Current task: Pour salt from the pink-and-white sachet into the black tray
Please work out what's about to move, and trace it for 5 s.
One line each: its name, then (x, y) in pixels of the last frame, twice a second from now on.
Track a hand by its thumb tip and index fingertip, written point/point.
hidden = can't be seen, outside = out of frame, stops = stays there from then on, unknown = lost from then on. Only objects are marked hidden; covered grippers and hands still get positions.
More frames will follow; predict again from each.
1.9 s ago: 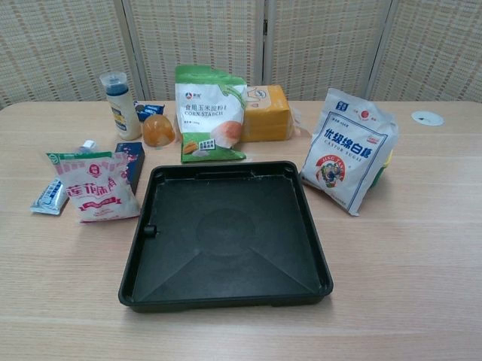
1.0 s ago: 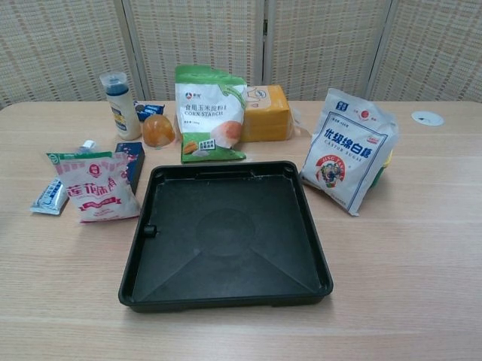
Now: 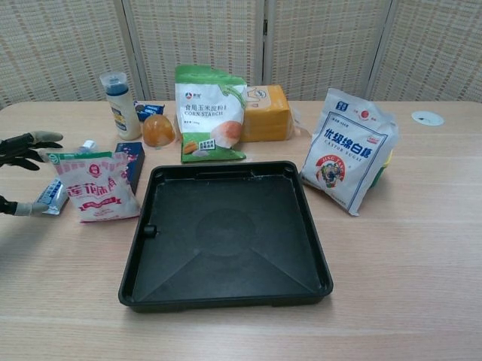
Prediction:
pink-and-white sachet: (96, 187) (96, 187) (96, 187) (95, 188) (94, 186) (81, 179) (73, 151) (106, 152) (122, 169) (133, 180) (137, 181)
five-fingered robot hand: (47, 208)/(62, 137) (88, 214)/(100, 145) (97, 216)/(106, 154) (107, 213)/(111, 166) (105, 202)/(107, 173) (90, 194)/(93, 168) (80, 171)/(89, 142) (104, 170)/(124, 141) (114, 179)/(141, 150) (123, 185)/(153, 156) (127, 186)/(157, 160)

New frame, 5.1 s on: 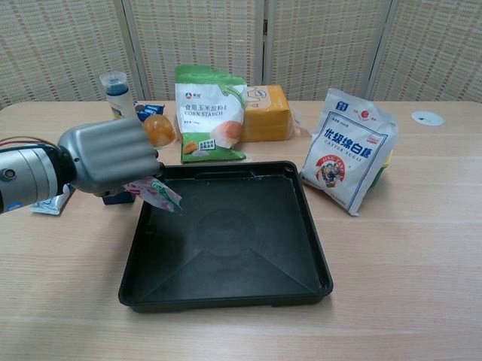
pink-and-white sachet: (138, 181) (142, 185) (158, 179) (148, 156) (133, 129) (105, 137) (107, 165) (120, 179) (121, 187) (115, 184) (116, 185)
black square tray: (225, 234) (225, 234) (231, 235) (250, 238) stops
white salt crystals: hidden (192, 229) (206, 235) (222, 239) stops
five-fingered robot hand: (127, 187)/(157, 160) (133, 189)/(160, 167) (151, 196)/(174, 162) (153, 176)/(157, 142) (141, 150)/(141, 120) (114, 158)/(114, 129) (112, 184)/(118, 155) (122, 197)/(129, 167) (117, 198)/(141, 148) (101, 194)/(127, 137) (68, 187)/(91, 123)

